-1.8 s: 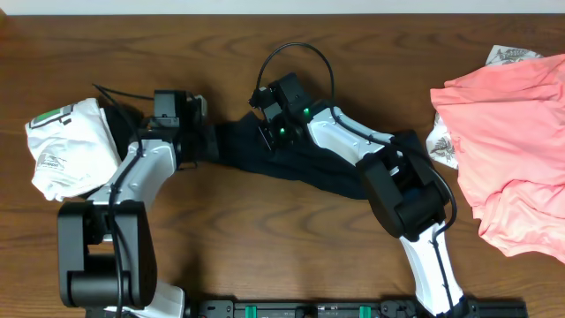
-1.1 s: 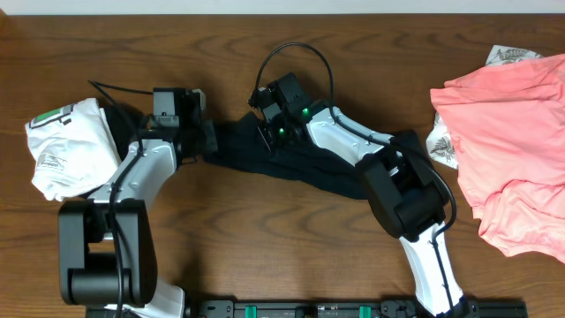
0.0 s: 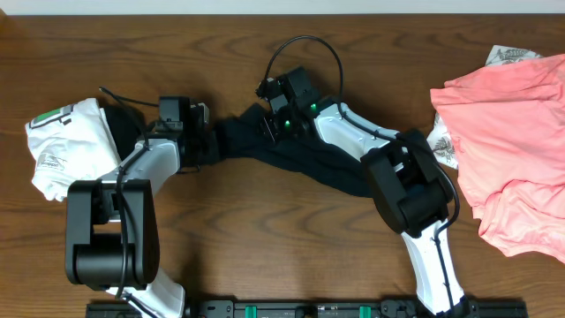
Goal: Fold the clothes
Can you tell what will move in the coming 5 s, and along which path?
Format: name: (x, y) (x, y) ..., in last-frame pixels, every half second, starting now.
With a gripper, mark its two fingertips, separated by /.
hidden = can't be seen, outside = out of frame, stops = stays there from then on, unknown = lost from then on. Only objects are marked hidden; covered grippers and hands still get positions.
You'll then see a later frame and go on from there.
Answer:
black garment: (317, 154) (317, 155) (317, 158) (316, 159) (316, 159) (316, 159) (316, 159) (316, 159) (311, 158) (290, 156) (271, 154)
robot's left gripper: (212, 154)/(220, 153) (211, 155)/(218, 153) (206, 157)/(208, 157) (201, 159)/(209, 157) (189, 147)/(212, 140) (186, 142)/(213, 133) (190, 142)/(217, 133) (204, 146)/(211, 143) (205, 143)/(206, 143) (158, 133)/(159, 132) (189, 127)/(189, 127)
robot's right gripper: (257, 129)/(266, 125) (258, 134)/(268, 129) (250, 147)/(271, 134) (293, 111)/(325, 99) (353, 149)/(387, 146) (370, 165)/(384, 165) (369, 163)/(383, 163) (369, 162)/(383, 162) (369, 162)/(383, 162) (378, 160)/(390, 160) (387, 154)/(399, 155)

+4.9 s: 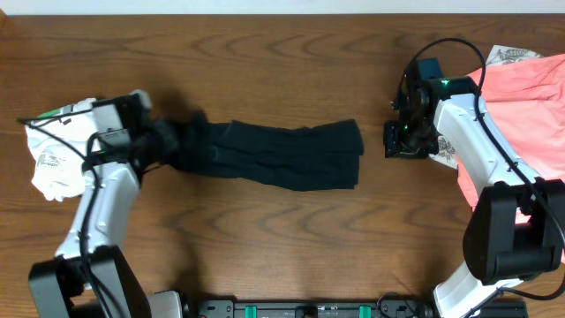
black garment: (269, 154) (279, 154) (288, 154) (293, 154) (297, 153) (301, 152) (304, 150) (309, 148) (315, 149) (317, 148) (320, 152)
robot's left gripper: (176, 130)/(177, 130) (240, 137)/(241, 137) (247, 127)/(248, 127) (245, 116)/(246, 115) (243, 104)/(244, 104) (257, 112)/(258, 112) (259, 98)/(260, 98) (262, 83)/(263, 83) (277, 89)/(278, 89) (280, 82)/(281, 82) (285, 120)/(286, 120)
robot's right gripper: (387, 154)/(400, 155) (386, 153)/(398, 154) (384, 152)/(396, 154) (383, 152)/(396, 154) (381, 152)/(393, 153) (380, 152)/(392, 153) (379, 151)/(392, 152) (373, 151)/(386, 152) (354, 155)/(367, 155) stops

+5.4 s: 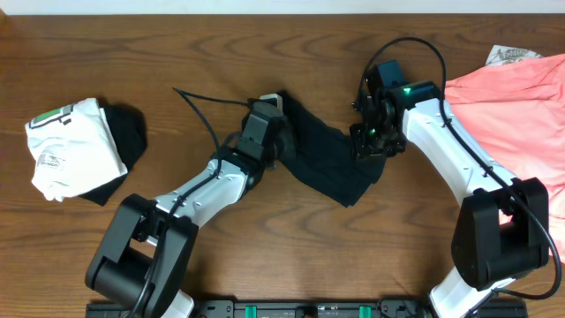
black garment: (321, 153) (321, 153) (320, 153) (328, 155) (335, 158) stops
robot's left gripper: (289, 133)/(290, 133) (285, 132)/(306, 134) (246, 115)/(248, 115) (246, 105)/(256, 114) (288, 136)/(293, 148) (291, 136)/(296, 147) (250, 95)/(266, 105) (258, 99)/(273, 106) (278, 117)/(290, 125) (291, 106)/(305, 115) (291, 125)/(305, 132)
robot's right gripper: (352, 154)/(366, 153) (351, 152)/(366, 152) (350, 152)/(365, 152) (364, 153)/(378, 154) stops

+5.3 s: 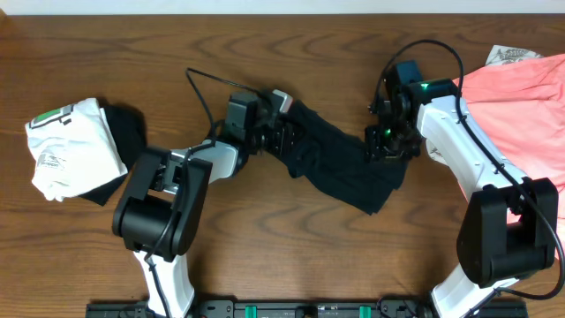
black garment: (337, 157) (300, 142) (280, 138) (280, 139) (280, 139) (280, 139) (279, 139) (299, 137) (332, 133) (327, 132) (309, 133)
robot's left gripper: (288, 127)/(301, 131) (244, 133)/(258, 127) (218, 118)/(253, 108) (201, 124)/(241, 117) (199, 125)/(239, 119) (197, 125)/(237, 118) (197, 125)/(237, 118) (197, 125)/(237, 118) (197, 127)/(237, 121) (197, 128)/(237, 121) (197, 133)/(237, 126)
robot's right gripper: (367, 159)/(383, 159) (371, 162)/(391, 161) (356, 143)/(378, 144) (336, 133)/(359, 135) (322, 127)/(343, 130) (326, 135)/(337, 137) (331, 138)/(333, 138) (335, 139)/(335, 139) (388, 123)/(388, 123) (350, 129)/(350, 129) (304, 120)/(304, 120)

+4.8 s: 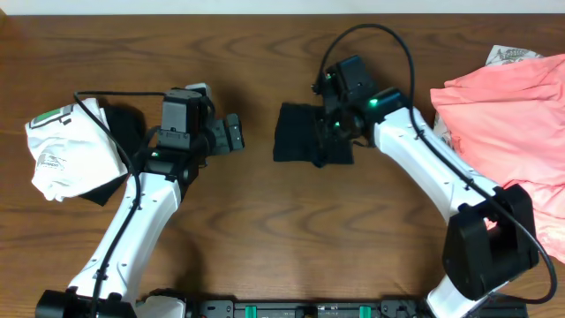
black garment: (313, 133) (302, 133) (299, 133) (297, 133) stops
robot's left gripper: (197, 131)/(237, 124) (197, 133)/(237, 126) (197, 133)/(237, 126) (197, 134)/(238, 127) (199, 134)/(239, 127) (199, 134)/(239, 127) (199, 134)/(239, 127) (199, 134)/(239, 127) (199, 134)/(239, 127) (199, 129)/(239, 123) (242, 108)/(283, 113)
robot's right gripper: (317, 128)/(317, 128) (294, 125)/(294, 125) (286, 133)/(286, 133) (251, 156)/(275, 138) (271, 135)/(294, 121) (293, 118)/(302, 113) (300, 119)/(309, 115) (303, 113)/(311, 111) (266, 111)/(276, 107) (262, 119)/(279, 111) (328, 70)/(350, 67)

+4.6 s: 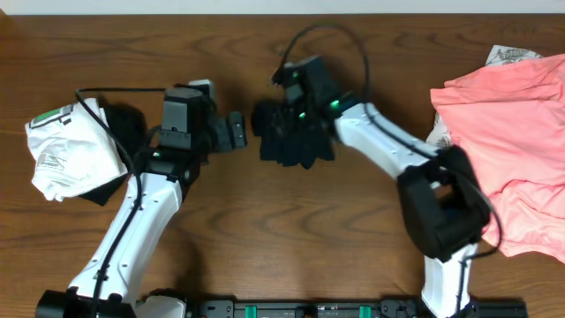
robot's left gripper: (201, 124)/(242, 119) (257, 105)/(297, 113) (270, 119)/(303, 124) (260, 129)/(293, 129) (196, 112)/(233, 105) (168, 132)/(205, 118) stops
robot's right gripper: (266, 115)/(287, 106) (339, 76)/(361, 75) (353, 96)/(373, 95) (358, 101)/(377, 100) (345, 88)/(345, 88) (276, 104)/(276, 104) (275, 134)/(276, 134) (277, 102)/(278, 102) (257, 118)/(261, 118) (256, 129)/(259, 129) (276, 107)/(281, 106)

